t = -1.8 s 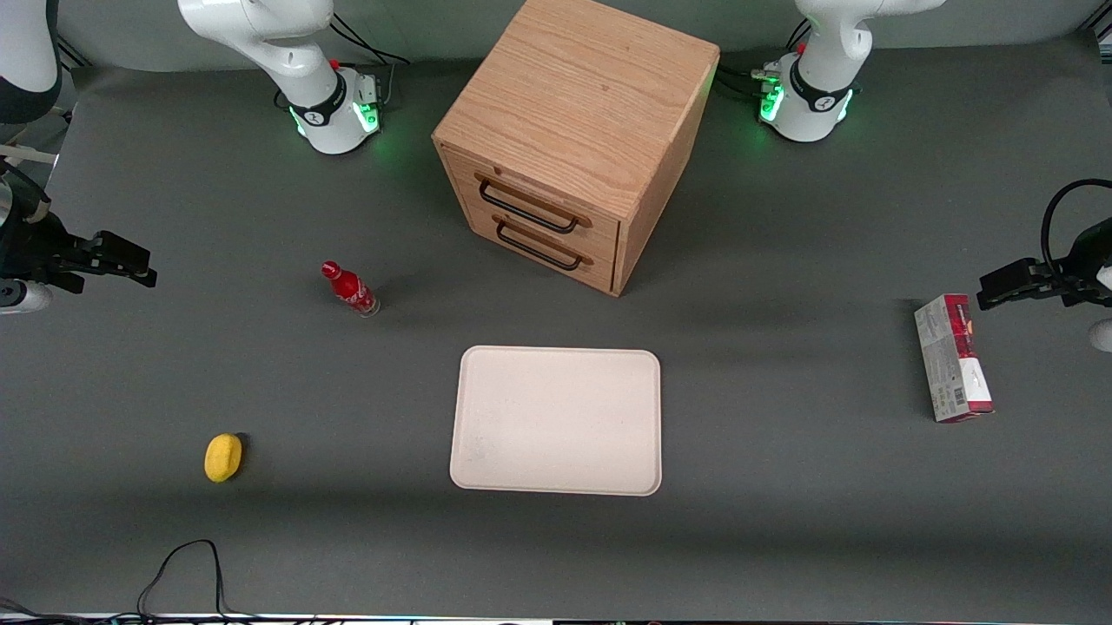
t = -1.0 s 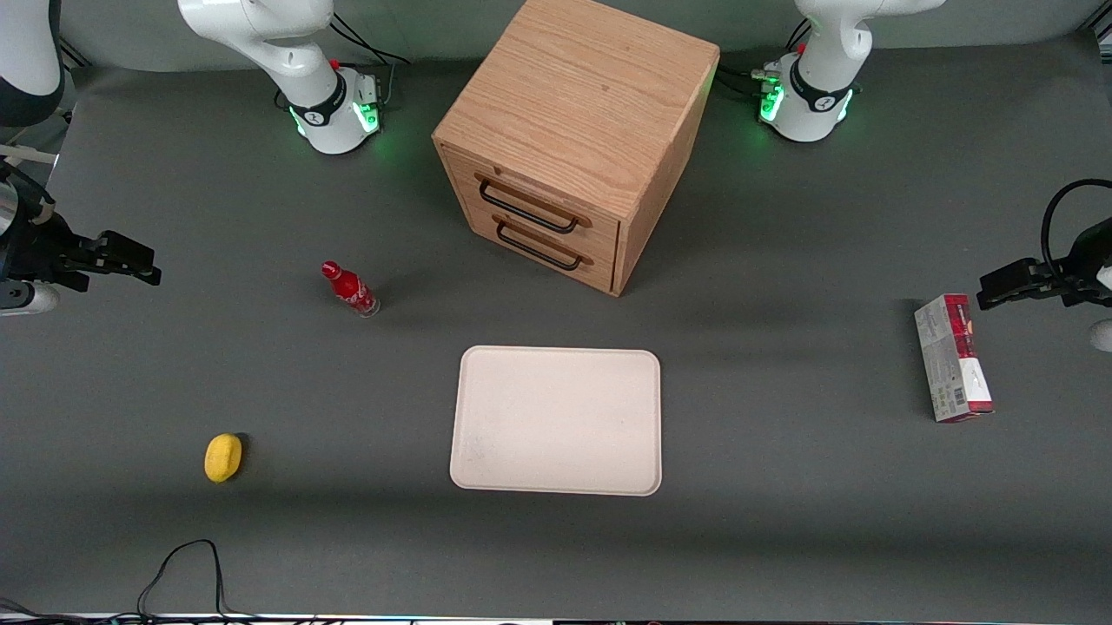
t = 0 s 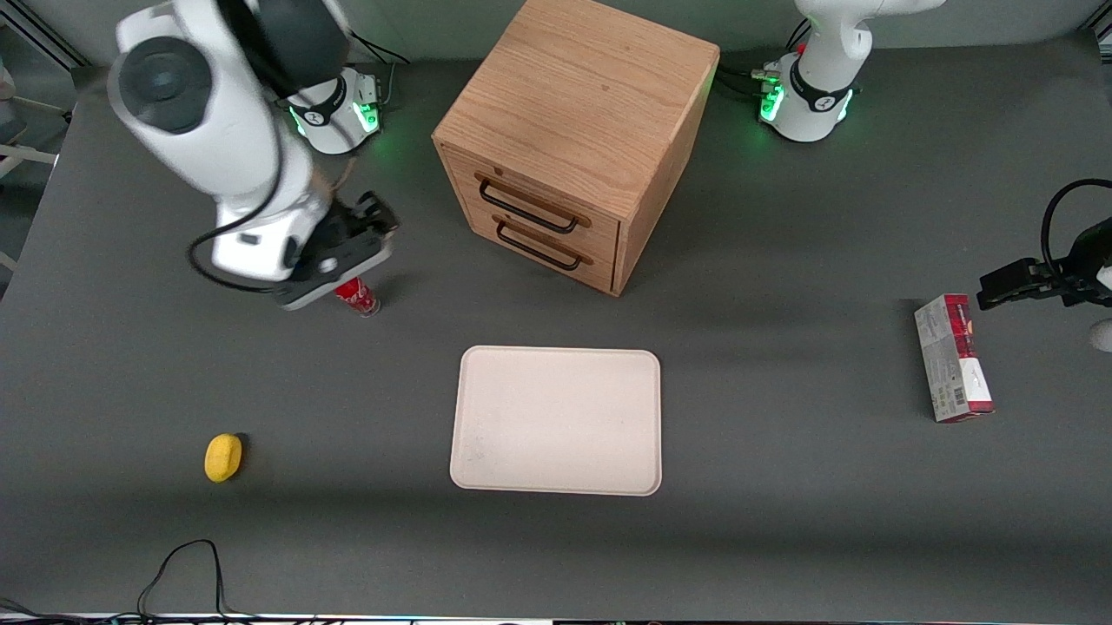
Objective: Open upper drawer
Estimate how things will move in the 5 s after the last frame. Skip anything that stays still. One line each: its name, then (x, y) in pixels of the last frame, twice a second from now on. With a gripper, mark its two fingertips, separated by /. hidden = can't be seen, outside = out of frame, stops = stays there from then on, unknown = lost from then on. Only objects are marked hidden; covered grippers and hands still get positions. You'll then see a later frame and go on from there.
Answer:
wooden upper drawer with black handle: (561, 148) (561, 148) (561, 148) (561, 148) (561, 148) (561, 148) (561, 148) (560, 150) (553, 161) (542, 180) (531, 199)
gripper: (326, 280)/(384, 246) (428, 244)/(475, 203) (465, 232)/(506, 189) (480, 227)/(514, 178) (485, 243)/(517, 197) (487, 249)/(518, 204) (492, 257)/(522, 212) (492, 268)/(522, 225) (479, 282)/(509, 239) (466, 301)/(497, 256) (459, 326)/(491, 281)

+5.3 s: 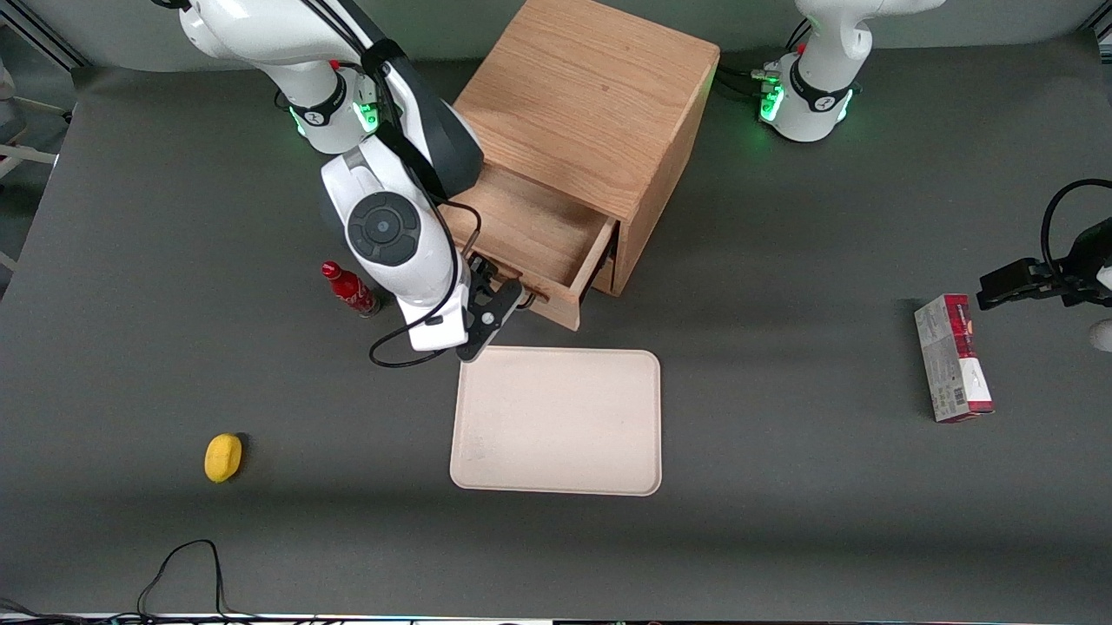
wooden upper drawer with black handle: (525, 210) (516, 226) (511, 236) (505, 246) (499, 256) (496, 262) stops
gripper: (451, 337)/(484, 292) (440, 353)/(475, 309) (431, 365)/(468, 321) (421, 375)/(459, 332) (412, 383)/(451, 340) (396, 395)/(436, 352) (385, 390)/(427, 345) (291, 367)/(348, 318) (155, 327)/(228, 301) (75, 305)/(144, 292) (84, 302)/(150, 293)

